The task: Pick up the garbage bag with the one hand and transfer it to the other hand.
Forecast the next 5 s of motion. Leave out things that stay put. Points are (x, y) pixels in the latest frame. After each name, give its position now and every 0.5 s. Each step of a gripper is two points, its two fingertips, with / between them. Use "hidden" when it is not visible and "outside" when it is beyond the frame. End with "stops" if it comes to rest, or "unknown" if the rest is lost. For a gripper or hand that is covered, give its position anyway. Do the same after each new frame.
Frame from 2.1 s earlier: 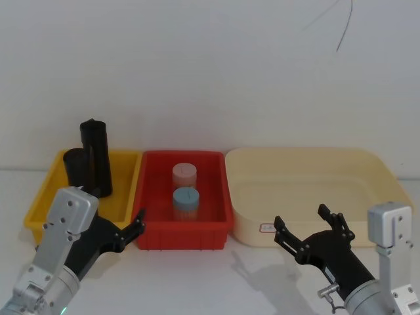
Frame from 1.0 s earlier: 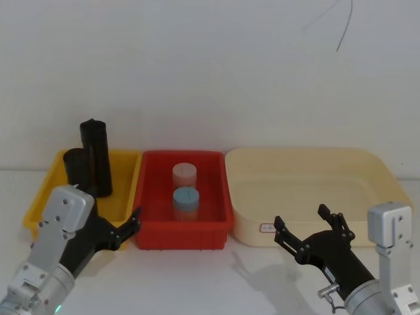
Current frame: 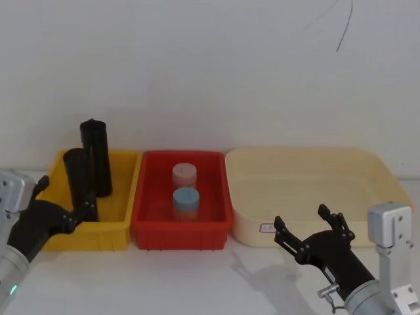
black garbage bag roll: (81, 187) (81, 187) (81, 187) (81, 187) (79, 183) (83, 167) (100, 148) (143, 144) (187, 163) (199, 175) (200, 179)
robot's left gripper: (48, 177)/(92, 193) (41, 171)/(83, 184) (48, 164)/(88, 177) (65, 158)/(100, 170) (72, 155)/(93, 161) (71, 134)/(91, 141) (93, 109)/(113, 118) (136, 105)/(155, 116) (186, 128)/(203, 139) (194, 139)/(210, 148) (195, 142)/(211, 151)
robot's right gripper: (276, 221)/(318, 208) (276, 221)/(318, 208) (276, 221)/(318, 208) (276, 221)/(318, 208) (276, 221)/(318, 208) (276, 221)/(318, 208) (276, 221)/(318, 208) (276, 221)/(318, 208) (276, 221)/(318, 208) (276, 221)/(318, 208) (259, 222)/(299, 201)

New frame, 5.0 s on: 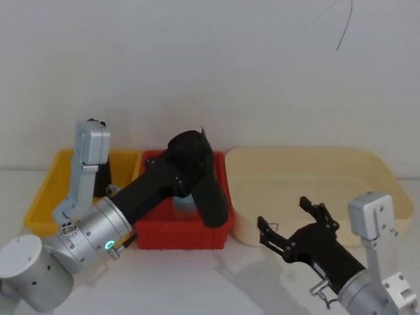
black garbage bag roll: (200, 179) (200, 179) (201, 179) (201, 179) (200, 180) (199, 180) (198, 180) (202, 177) (223, 165) (243, 153) (301, 140)
robot's left gripper: (195, 142)/(211, 151) (196, 143)/(211, 152) (196, 143)/(211, 152) (196, 143)/(211, 152) (196, 143)/(211, 152) (196, 143)/(211, 152) (196, 143)/(211, 152) (196, 143)/(211, 152) (192, 141)/(216, 154) (188, 139)/(219, 157) (188, 139)/(219, 157)
robot's right gripper: (259, 222)/(299, 201) (225, 225)/(260, 195) (192, 223)/(223, 188) (196, 211)/(228, 178) (194, 214)/(224, 181) (183, 222)/(210, 188) (180, 218)/(206, 187) (184, 208)/(200, 190) (190, 199)/(205, 182) (230, 179)/(246, 164) (287, 162)/(304, 150)

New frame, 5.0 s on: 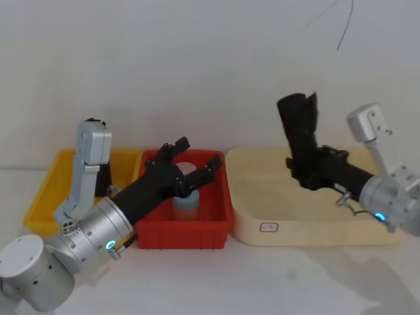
black garbage bag roll: (301, 140) (304, 188) (304, 187) (306, 184) stops
robot's left gripper: (188, 139)/(219, 157) (188, 139)/(219, 157) (173, 136)/(206, 152) (129, 129)/(165, 142) (69, 125)/(110, 135) (16, 124)/(62, 131) outside/(47, 130) outside/(42, 130) stops
robot's right gripper: (287, 162)/(304, 150) (310, 160)/(340, 138) (284, 154)/(313, 126) (233, 170)/(259, 138) (196, 182)/(219, 151) (185, 186)/(207, 158) (176, 198)/(196, 173) (171, 206)/(190, 181) (170, 207)/(189, 183) (170, 207)/(187, 185) (172, 204)/(184, 188)

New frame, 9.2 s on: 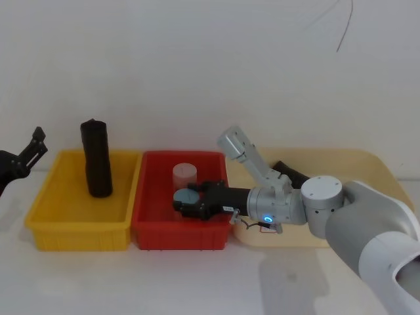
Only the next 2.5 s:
toothpick jar with blue lid: (186, 206) (184, 203) (182, 200) (182, 190) (188, 162) (207, 149)
robot's right gripper: (174, 208)/(187, 191) (174, 208)/(187, 192) (172, 210)/(186, 194) (170, 185)/(185, 168) (176, 154)/(193, 136) (203, 143)/(221, 127)

